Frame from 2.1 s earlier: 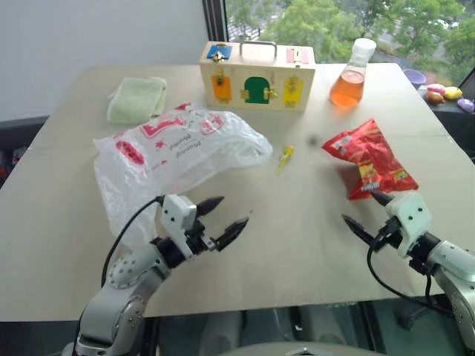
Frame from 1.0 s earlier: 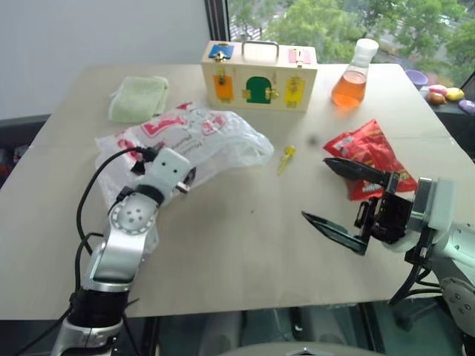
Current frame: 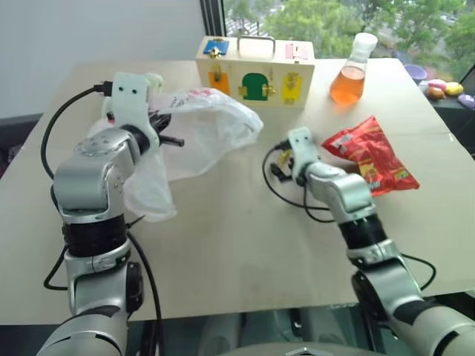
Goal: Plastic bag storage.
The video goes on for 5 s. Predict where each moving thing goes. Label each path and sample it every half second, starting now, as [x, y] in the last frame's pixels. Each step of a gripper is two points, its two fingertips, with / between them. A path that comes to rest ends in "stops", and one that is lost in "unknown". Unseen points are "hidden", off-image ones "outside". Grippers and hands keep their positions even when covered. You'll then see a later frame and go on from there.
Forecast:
white plastic bag with red print: [172, 142] [187, 143] [213, 149] [241, 157] [264, 157] [276, 155] [257, 142] [257, 147] [256, 150] [255, 152] [263, 150]
small yellow lollipop: [284, 155] [284, 165] [264, 169] [235, 150] [245, 144] [249, 139] [241, 138] [239, 140] [236, 142] [235, 141] [244, 137]
red chip packet: [371, 158] [367, 157] [365, 156] [364, 156] [365, 156] [368, 157] [372, 160] [370, 159] [369, 160] [373, 157] [376, 141]
left gripper: [166, 113]/[171, 115] [186, 116]/[190, 118] [215, 118]/[218, 121] [236, 121]/[239, 124] [246, 122]/[249, 125] [246, 119]/[249, 121] [212, 98]/[215, 101] [212, 104]/[215, 106] [212, 109]/[214, 111] [211, 112]/[214, 114] [225, 109]/[227, 111]
right gripper: [273, 165]/[300, 150] [276, 162]/[283, 159] [250, 164]/[254, 160] [225, 151]/[233, 142] [244, 170]/[260, 150] [254, 163]/[273, 132] [312, 148]/[326, 104] [388, 194]/[390, 183] [384, 183]/[382, 169] [388, 169]/[387, 164] [405, 160]/[405, 154]

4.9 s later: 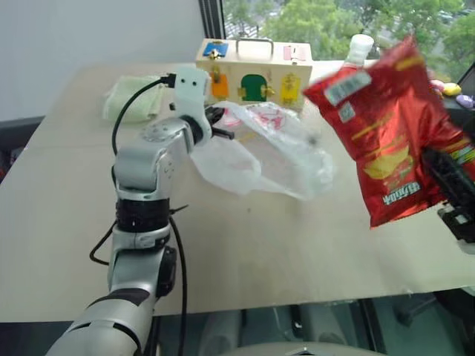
white plastic bag with red print: [260, 150] [271, 152] [266, 161] [267, 162] [268, 162] [266, 155] [264, 152] [264, 150] [261, 153] stops
red chip packet: [395, 132] [301, 179] [295, 184] [298, 183] [301, 176] [272, 141] [273, 152] [277, 160] [279, 157] [280, 155] [278, 152]
left gripper: [222, 108]/[225, 110] [235, 113]/[238, 116] [235, 133]/[238, 136] [237, 142]/[240, 145] [243, 151]/[246, 154] [272, 135]/[275, 137] [256, 131]/[259, 134] [250, 139]/[252, 142] [250, 182]/[252, 194] [267, 212]/[273, 226] [301, 198]/[304, 201]
right gripper: [425, 154]/[425, 148] [329, 185]/[328, 180] [317, 185]/[315, 181] [318, 182]/[316, 178] [318, 174]/[317, 171] [260, 151]/[263, 147] [291, 151]/[309, 138] [315, 138]/[338, 126] [327, 132]/[338, 126] [333, 128]/[338, 125] [330, 129]/[334, 126]

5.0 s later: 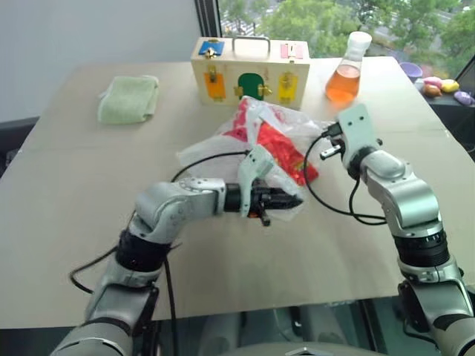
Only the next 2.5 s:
white plastic bag with red print: [258, 154] [263, 129] [270, 110] [282, 98] [274, 180] [275, 162]
red chip packet: [278, 152] [279, 141] [287, 118] [295, 111] [286, 181] [288, 161]
left gripper: [301, 198]/[304, 201] [272, 123]/[275, 125] [206, 38]/[210, 40] [163, 0]/[168, 1] [227, 159]/[229, 162] [206, 165]/[209, 168]
right gripper: [330, 129]/[334, 126] [341, 108]/[345, 105] [376, 79]/[380, 75] [412, 65]/[416, 60] [315, 206]/[321, 200] [321, 191]/[348, 178]

